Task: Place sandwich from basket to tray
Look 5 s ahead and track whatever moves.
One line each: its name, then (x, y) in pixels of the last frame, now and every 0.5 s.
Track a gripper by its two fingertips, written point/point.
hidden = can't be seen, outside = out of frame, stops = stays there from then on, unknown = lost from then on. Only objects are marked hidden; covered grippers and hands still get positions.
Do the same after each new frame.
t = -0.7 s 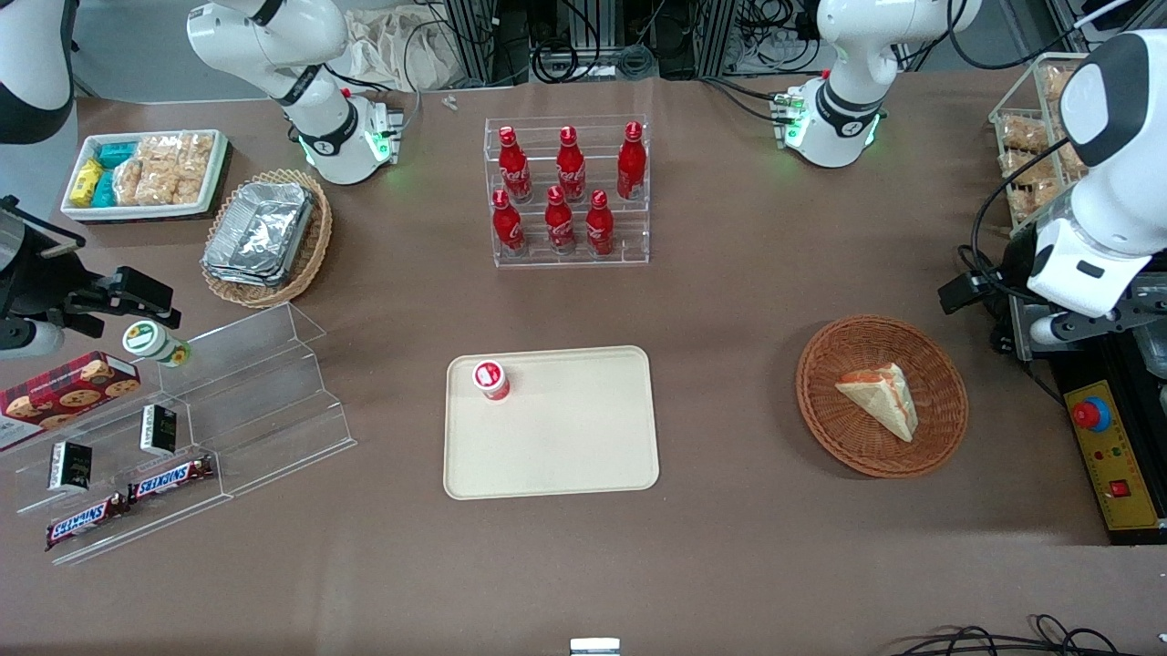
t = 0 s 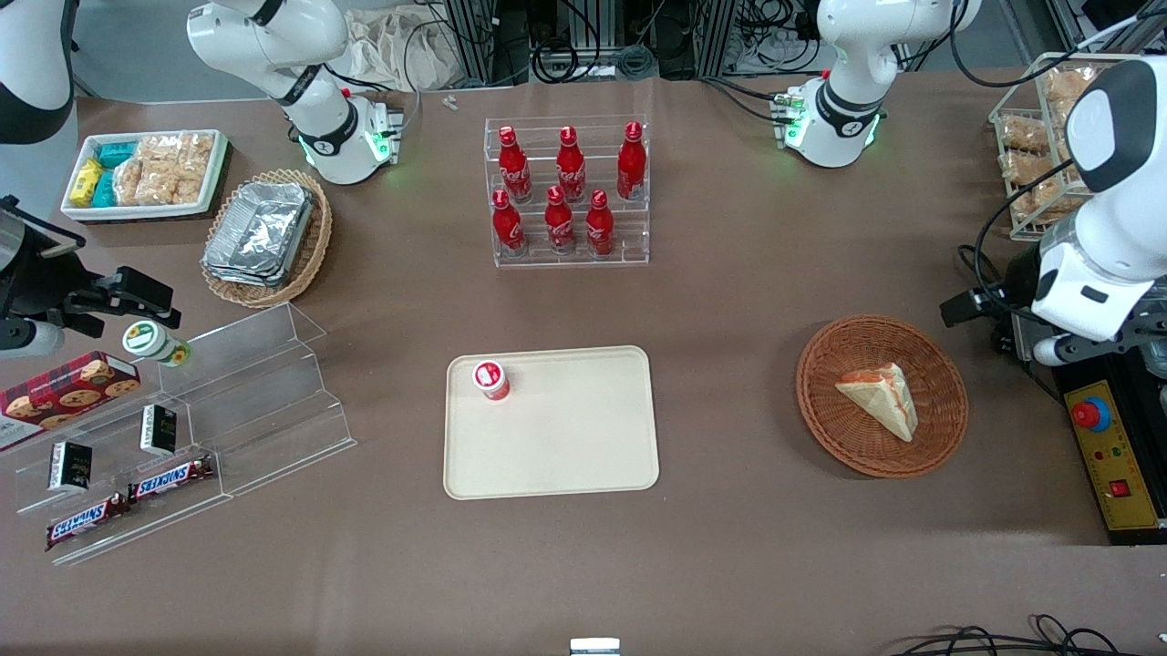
triangular sandwich: (881, 397) (881, 397) (881, 397) (881, 397) (881, 397) (881, 397) (886, 397) (841, 392) (769, 384) (697, 376) (665, 389)
right gripper: (941, 306)/(946, 324) (923, 343)/(931, 359) (901, 375)/(911, 390) (875, 391)/(886, 405) (869, 393)/(880, 408) (867, 387)/(880, 401) (874, 383)/(886, 399) (828, 382)/(845, 394) (752, 380)/(781, 387) (677, 379)/(716, 380) (647, 395)/(683, 395)

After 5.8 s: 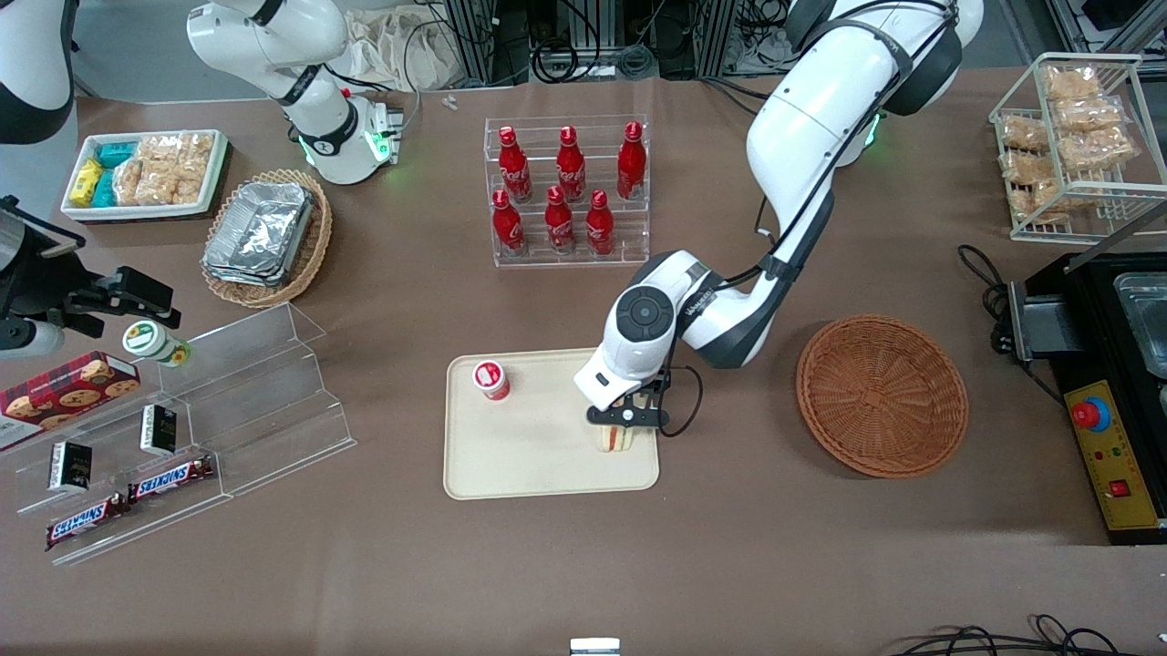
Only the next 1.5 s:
right gripper: (604, 425)/(633, 425) (678, 416)/(718, 413) (766, 373)/(799, 376) (863, 305)/(878, 318)

